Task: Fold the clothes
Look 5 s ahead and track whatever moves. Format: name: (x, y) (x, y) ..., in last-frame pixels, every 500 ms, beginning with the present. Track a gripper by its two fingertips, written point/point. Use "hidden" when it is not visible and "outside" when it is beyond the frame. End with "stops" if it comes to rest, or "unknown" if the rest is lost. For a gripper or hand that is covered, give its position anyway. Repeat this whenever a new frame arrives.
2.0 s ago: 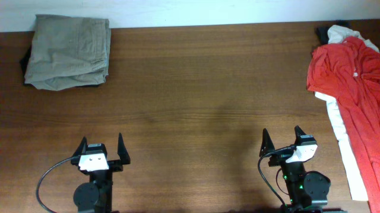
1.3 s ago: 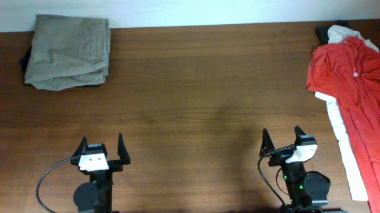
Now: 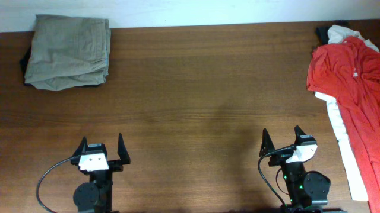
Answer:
red T-shirt: (355, 98) (355, 98) (355, 98) (355, 98) (355, 98) (355, 98) (354, 105) (236, 113) (207, 114) stops
robot's left gripper: (86, 138)/(119, 134) (86, 138)/(119, 135) (86, 138)/(118, 134) (86, 138)/(118, 135) (86, 138)/(118, 135) (86, 138)/(118, 135) (86, 138)/(118, 135) (86, 138)/(118, 135) (86, 138)/(118, 135) (109, 126)/(142, 138) (96, 127)/(122, 116)
robot's right gripper: (265, 129)/(295, 127) (247, 140)/(268, 127) (292, 66)/(331, 64) (310, 52)/(340, 52) (305, 71)/(322, 70) (308, 77)/(309, 77) (326, 45)/(326, 45) (124, 88)/(128, 83) (200, 66)/(226, 61) (204, 82)/(230, 81) (205, 88)/(230, 87)

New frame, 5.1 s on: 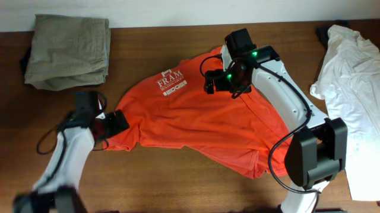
red T-shirt: (207, 114) (208, 113) (208, 113) (208, 113) (201, 113) (173, 102) (178, 5) (193, 68) (195, 96) (198, 102) (199, 102)
robot's left gripper: (98, 134)/(123, 121) (111, 137)/(111, 137) (117, 134)/(117, 134) (117, 134)/(117, 134) (106, 109)/(106, 109) (6, 119)/(6, 119) outside (106, 76)/(106, 76) (121, 127)/(121, 127) (120, 131)/(120, 131) (122, 142)/(122, 142)
robot's right gripper: (205, 89)/(230, 88) (239, 102)/(269, 106) (234, 166)/(260, 170) (241, 166)/(252, 168) (256, 108)/(256, 108) (347, 60)/(347, 60) outside (291, 63)/(291, 63) (306, 116)/(306, 116) (295, 140)/(296, 140) (302, 161)/(302, 161)

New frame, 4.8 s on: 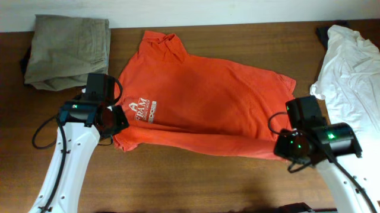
red T-shirt: (199, 101) (200, 103) (206, 100) (206, 100) (206, 100) (192, 104) (191, 105) (194, 109) (197, 114) stops
robot's left gripper: (113, 126)/(113, 126) (128, 128)/(128, 128) (134, 102)/(134, 102) (115, 104)/(143, 99) (122, 126)/(135, 124) (93, 128)/(97, 127) (93, 128)/(97, 127) (93, 134)/(95, 133) (84, 146)/(112, 134) (144, 122)/(144, 122) (126, 115)/(140, 112)
robot's right gripper: (287, 150)/(287, 150) (293, 150)/(293, 150) (305, 131)/(305, 131) (279, 115)/(308, 129) (273, 117)/(301, 130) (260, 145)/(280, 155) (264, 156)/(278, 165) (293, 160)/(293, 160) (291, 140)/(315, 160) (268, 143)/(274, 146) (264, 145)/(276, 153)

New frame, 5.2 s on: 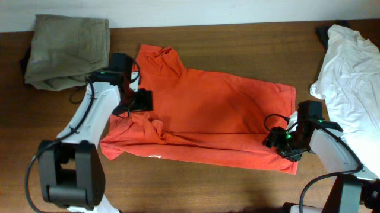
red T-shirt: (198, 115) (198, 115) (198, 115) (202, 114) (200, 115) (187, 118) stops
robot's left gripper: (128, 110)/(151, 107) (153, 123)/(163, 124) (160, 120)/(160, 120) (136, 98)/(151, 99) (140, 129)/(140, 129) (116, 141)/(116, 141) (127, 53)/(152, 48) (140, 61)/(155, 48) (135, 52)/(144, 42) (141, 49)/(141, 49) (144, 53)/(144, 53)
robot's right gripper: (263, 143)/(277, 152) (263, 143)/(277, 152) (263, 143)/(277, 152) (264, 144)/(276, 152) (270, 155)/(270, 155) (276, 161)/(276, 161) (276, 110)/(302, 124) (273, 116)/(301, 128) (273, 118)/(301, 129) (274, 78)/(293, 84) (276, 89)/(277, 89)

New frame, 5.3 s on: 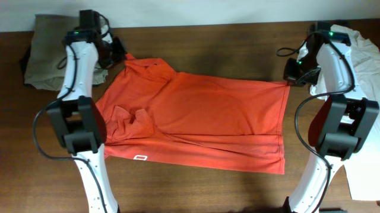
red T-shirt: (189, 118) (187, 127) (186, 132) (185, 133) (185, 134) (175, 132) (167, 132) (167, 133) (172, 134) (175, 135) (170, 135)
robot's left gripper: (128, 55)/(128, 55) (108, 90)/(108, 90) (101, 110)/(101, 110) (81, 137)/(107, 129) (125, 110)/(125, 110) (106, 130)/(106, 130) (73, 131)/(96, 114) stops
robot's right gripper: (288, 84)/(288, 84) (302, 101)/(302, 101) (295, 134)/(295, 134) (277, 141)/(304, 154) (268, 134)/(268, 134) (264, 127)/(264, 127) (259, 119)/(281, 129) (248, 136)/(257, 142) (282, 120)/(282, 120) (210, 131)/(211, 131) (196, 129)/(219, 125)

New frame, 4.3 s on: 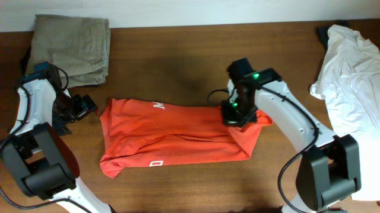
red T-shirt: (177, 135) (171, 135) (170, 135) (170, 135) (169, 135) stops
robot's right gripper: (227, 125)/(227, 125) (191, 144)/(197, 143) (233, 111)/(255, 113) (217, 116)/(220, 116) (203, 114)/(217, 113) (206, 130)/(216, 128) (190, 141)/(192, 141) (216, 115)/(218, 115) (214, 120)/(218, 120) (187, 141)/(196, 142) (201, 133)/(205, 134)

